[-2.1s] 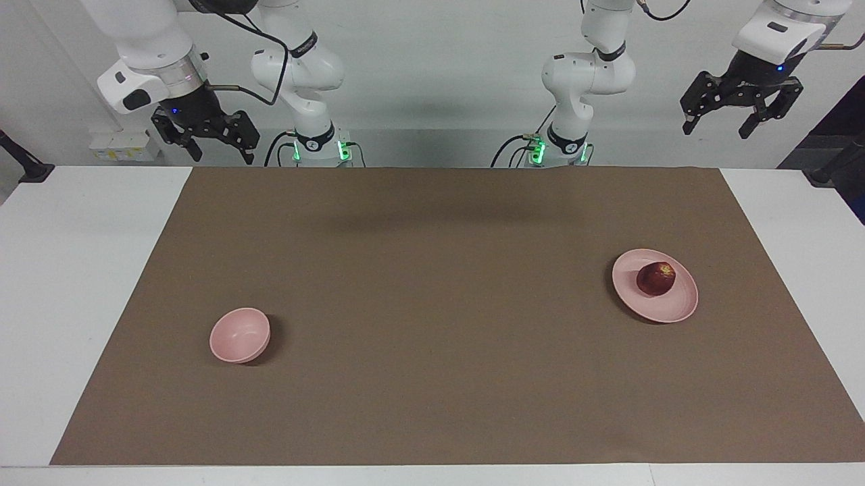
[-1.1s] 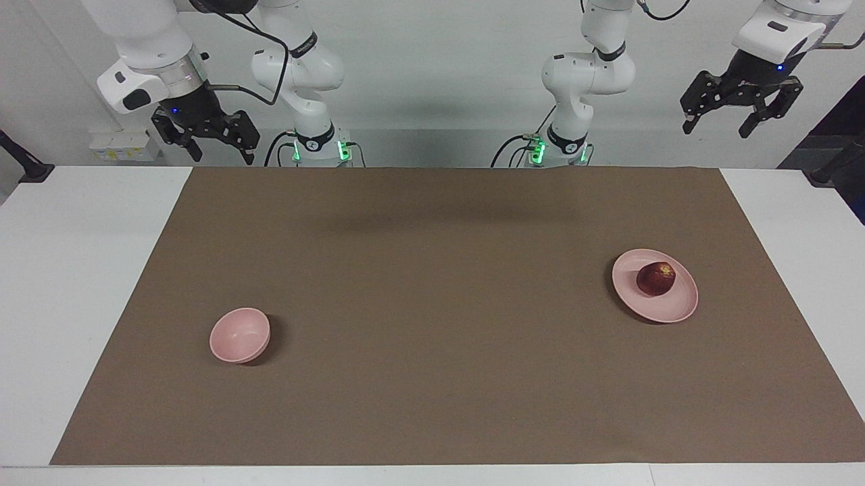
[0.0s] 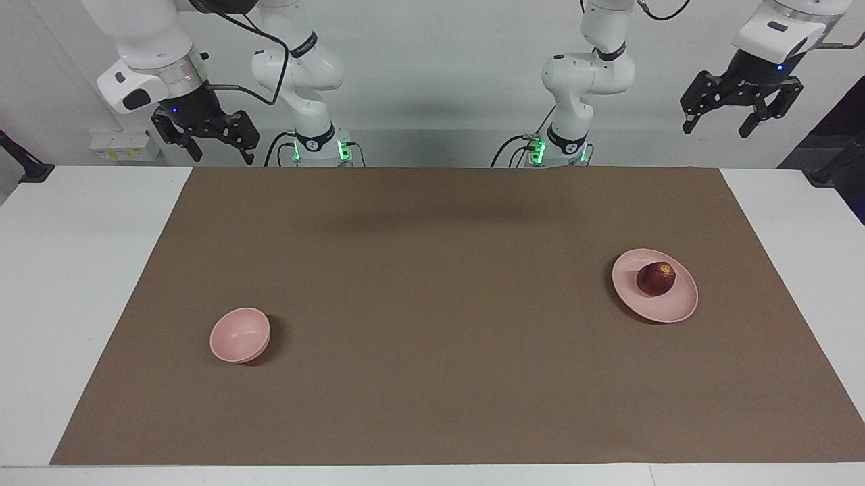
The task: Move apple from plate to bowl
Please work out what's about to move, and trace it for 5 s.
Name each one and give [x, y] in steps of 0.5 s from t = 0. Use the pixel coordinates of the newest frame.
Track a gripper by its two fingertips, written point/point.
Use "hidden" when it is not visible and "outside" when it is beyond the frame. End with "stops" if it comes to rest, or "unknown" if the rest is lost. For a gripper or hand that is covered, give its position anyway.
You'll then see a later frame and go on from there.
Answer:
robot's left gripper: [690, 130]/[742, 133] [690, 130]/[742, 133] [690, 130]/[742, 133] [690, 130]/[742, 133] [690, 130]/[742, 133] [686, 132]/[739, 135] [671, 192]/[718, 197] [656, 229]/[699, 233] [640, 264]/[680, 267] [644, 278]/[682, 280] [643, 278]/[674, 280]

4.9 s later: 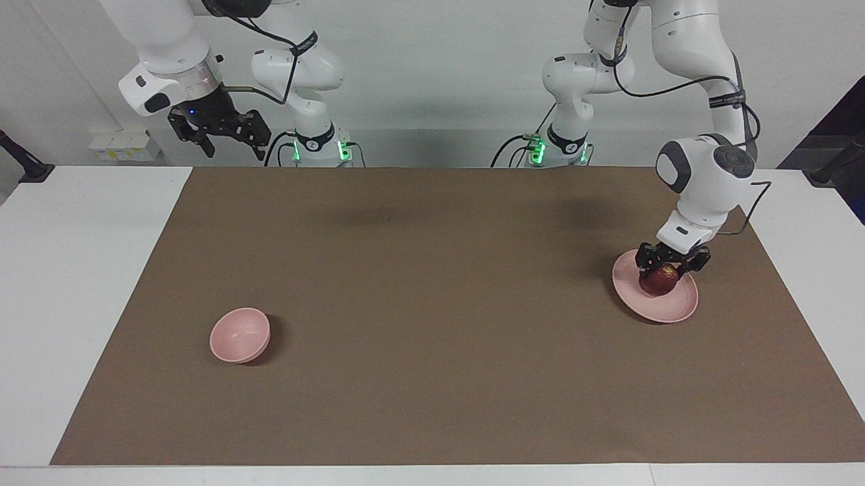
red apple: [658, 278] [658, 280] [651, 284] [597, 279] [518, 264] [444, 238] [426, 229] [419, 224] [429, 222] [442, 224] [442, 221]
robot's left gripper: [643, 278]/[674, 280] [642, 279]/[673, 281] [638, 282]/[671, 286] [580, 275]/[609, 280] [504, 260]/[529, 267] [427, 228]/[452, 240] [411, 219]/[435, 232] [407, 214]/[428, 227] [420, 210]/[438, 227] [435, 210]/[452, 227] [434, 208]/[451, 225]
robot's right gripper: [213, 152]/[260, 155] [214, 152]/[261, 155] [214, 152]/[261, 155] [215, 152]/[262, 155] [215, 152]/[262, 155] [216, 150]/[263, 153] [216, 149]/[263, 152] [217, 153]/[264, 156] [260, 174]/[300, 176] [325, 190]/[352, 197] [355, 194]/[371, 213]

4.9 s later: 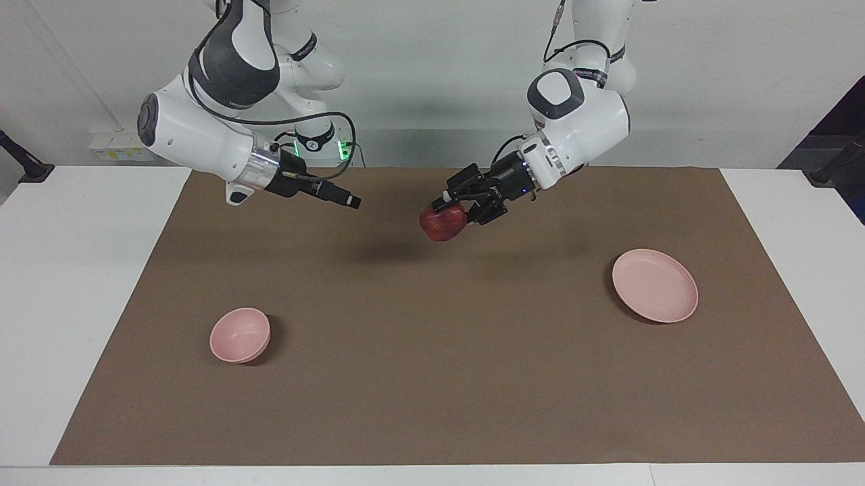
red apple: [442, 221] [441, 219] [435, 215] [431, 210] [431, 208] [431, 208] [427, 210] [398, 228] [359, 248] [306, 269] [252, 298]
robot's left gripper: [434, 208]/[451, 225] [432, 206]/[448, 223] [427, 203]/[444, 221] [421, 197]/[439, 216] [419, 196]/[437, 215] [419, 197]/[437, 215] [418, 192]/[439, 214] [436, 206]/[462, 228] [509, 237]/[542, 252] [582, 237]/[625, 247] [636, 192]/[687, 198]
robot's right gripper: [353, 194]/[371, 211] [368, 194]/[371, 224] [401, 202]/[400, 234] [421, 200]/[420, 233] [431, 197]/[432, 227] [433, 199]/[435, 225] [431, 201]/[433, 226] [404, 218]/[408, 241] [355, 244]/[367, 263] [300, 264]/[322, 280] [239, 293]/[269, 306]

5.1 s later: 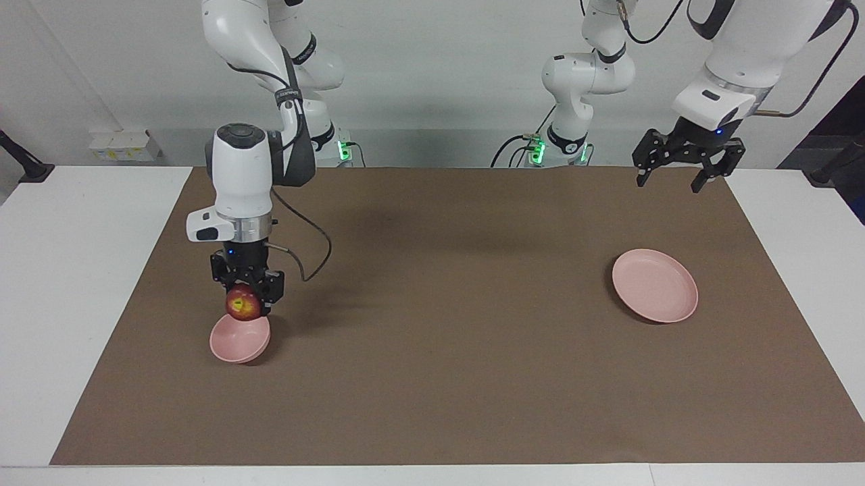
red apple: [245, 302] [223, 327] [230, 329] [240, 337] stops
robot's left gripper: [642, 184]/[692, 190] [655, 158]/[706, 163] [671, 159]/[721, 163] stops
robot's right gripper: [234, 299]/[265, 311] [208, 326]/[242, 335] [220, 330]/[253, 338] [219, 331]/[258, 339] [206, 322]/[249, 332] [220, 297]/[263, 309] [221, 261]/[263, 272] [209, 203]/[254, 212] [192, 169]/[238, 176] [192, 167]/[238, 174] [189, 159]/[235, 165]

